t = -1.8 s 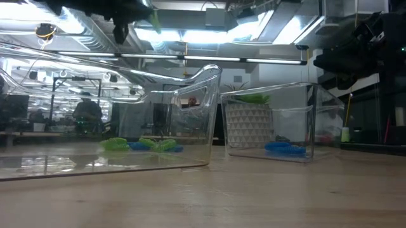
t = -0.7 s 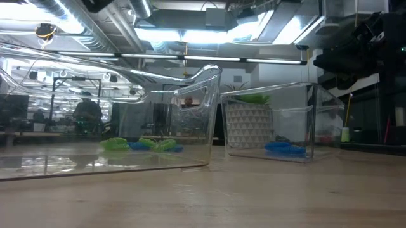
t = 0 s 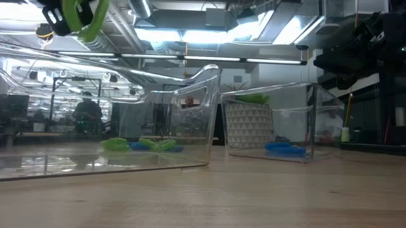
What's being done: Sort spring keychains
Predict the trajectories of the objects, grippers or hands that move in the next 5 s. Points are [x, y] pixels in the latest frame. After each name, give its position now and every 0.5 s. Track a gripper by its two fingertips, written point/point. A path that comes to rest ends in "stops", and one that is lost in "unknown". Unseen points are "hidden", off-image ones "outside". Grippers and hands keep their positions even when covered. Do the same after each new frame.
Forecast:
green spring keychain: [85, 17] [96, 54] [108, 98] [110, 148] stops
green spring keychain: [114, 144] [114, 144] [114, 144] [114, 144] [114, 144] [114, 144] [114, 144] [114, 144] [112, 145] [107, 145] [101, 144]
robot's left gripper: outside [103, 43]/[102, 40] [115, 63]/[112, 55] [120, 68]/[115, 54] [146, 68]/[150, 58] [117, 95]/[125, 93] [107, 114]/[115, 113] [107, 132]/[114, 132] [101, 146]/[108, 148] [103, 144]/[105, 145] [101, 144]/[103, 145]

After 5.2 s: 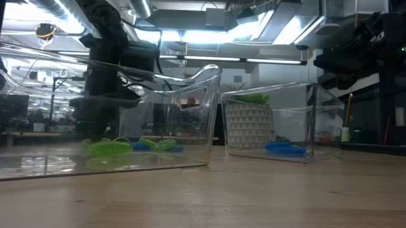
robot's left gripper: [91, 143]/[95, 145] [93, 138]/[97, 139] [96, 138]/[99, 138] [101, 138]/[106, 139] [99, 143]/[103, 144] [93, 148]/[96, 148] [92, 147]/[96, 147] [100, 136]/[102, 136] [98, 136]/[104, 136] [97, 141]/[100, 142] [102, 137]/[102, 137]

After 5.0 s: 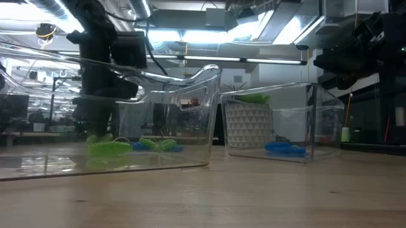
green spring keychain: [100, 139] hidden hidden hidden hidden hidden hidden [95, 44] [92, 155] [96, 156] [96, 156]
robot's left gripper: [102, 137]/[102, 137] [132, 89]/[132, 89] [165, 11]/[165, 11] outside outside outside outside [113, 43]/[109, 39] [121, 60]/[110, 53] [149, 56]/[145, 50] [177, 43]/[181, 36]

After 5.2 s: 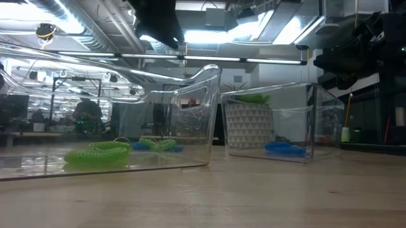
blue spring keychain: [136, 145] [136, 145] [136, 145] [136, 145] [136, 145] [139, 141] [144, 135] [165, 108] [197, 67] [228, 29] [247, 5]
robot's left gripper: [177, 48]/[183, 42] [169, 63]/[177, 58] [146, 99]/[153, 100] [126, 125]/[131, 127] [124, 141]/[128, 145] [126, 148]/[128, 149] [134, 143]/[134, 143] [163, 108]/[164, 108] [201, 66]/[201, 66] [225, 27]/[225, 27] outside

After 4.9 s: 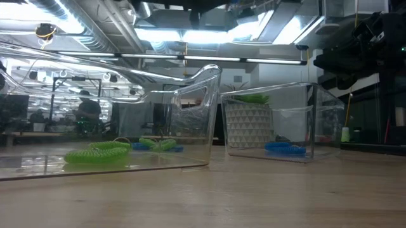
blue spring keychain: [246, 3] [254, 18] [275, 50] [276, 73] [274, 122] [272, 147] [271, 151] stops
robot's left gripper: outside [257, 11]/[257, 11] [268, 54]/[268, 54] [269, 63]/[270, 62] [268, 65]/[270, 61] [250, 36]/[253, 27] [202, 28]/[205, 24] [177, 66]/[178, 63] [159, 80]/[161, 77] [122, 97]/[124, 95] [103, 116]/[105, 115]

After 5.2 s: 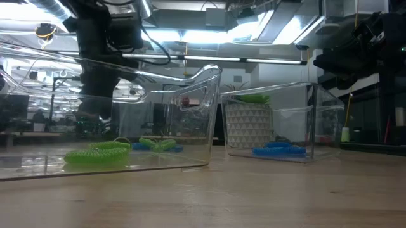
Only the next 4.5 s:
green spring keychain: hidden hidden hidden hidden [127, 106] [152, 57] [162, 22] hidden hidden hidden
robot's left gripper: [106, 119]/[108, 117] [106, 137]/[105, 138] [98, 151]/[96, 153] [102, 147]/[102, 147] [123, 107]/[123, 107] [147, 51]/[147, 51] [159, 22]/[159, 22] outside outside outside

